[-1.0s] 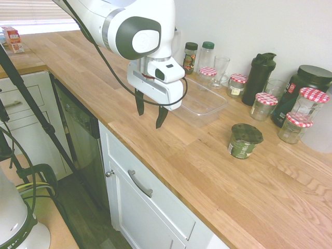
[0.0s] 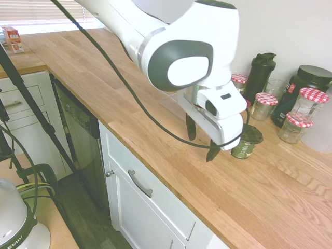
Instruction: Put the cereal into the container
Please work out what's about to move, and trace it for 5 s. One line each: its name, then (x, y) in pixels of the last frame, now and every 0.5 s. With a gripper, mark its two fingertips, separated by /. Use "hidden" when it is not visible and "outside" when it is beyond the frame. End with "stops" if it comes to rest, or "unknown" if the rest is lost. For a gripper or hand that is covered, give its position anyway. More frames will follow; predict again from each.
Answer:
green cereal cup: (244, 141) (244, 141) (244, 141) (242, 139) (245, 134) (219, 92) (202, 79) (203, 93) (205, 100) (205, 102) (204, 103)
gripper: (210, 160)/(194, 140) (231, 159)/(215, 141) (243, 157)/(227, 140) (245, 153)/(230, 136) (249, 145)/(235, 131) (234, 87)/(221, 77) (206, 90)/(194, 83) (209, 105)/(199, 97) (209, 108)/(198, 100) (210, 112)/(198, 102) (202, 105)/(188, 95)

